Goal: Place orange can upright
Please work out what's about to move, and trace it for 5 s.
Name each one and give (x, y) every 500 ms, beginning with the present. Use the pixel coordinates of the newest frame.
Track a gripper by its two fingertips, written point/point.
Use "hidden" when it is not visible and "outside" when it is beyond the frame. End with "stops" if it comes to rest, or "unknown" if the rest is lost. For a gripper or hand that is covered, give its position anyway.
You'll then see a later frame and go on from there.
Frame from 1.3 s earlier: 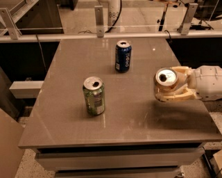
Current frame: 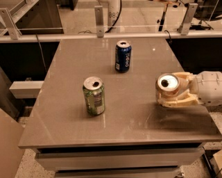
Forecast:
orange can: (167, 90) (167, 92) (167, 94) (167, 95) (166, 96) (166, 97) (165, 97) (165, 98) (164, 99) (163, 95) (162, 94)
robot gripper: (159, 102)/(163, 76) (159, 104)/(163, 78) (159, 106)/(163, 80) (159, 107)/(163, 81) (159, 108)/(162, 82) (158, 109)/(162, 83) (157, 109)/(160, 84) (156, 109)/(159, 85) (156, 110)/(157, 85) (166, 126)/(161, 77) (171, 131)/(162, 73)

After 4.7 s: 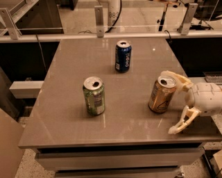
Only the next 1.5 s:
robot gripper: (170, 132)/(162, 74) (172, 130)/(162, 73) (173, 128)/(162, 72) (174, 127)/(162, 71)

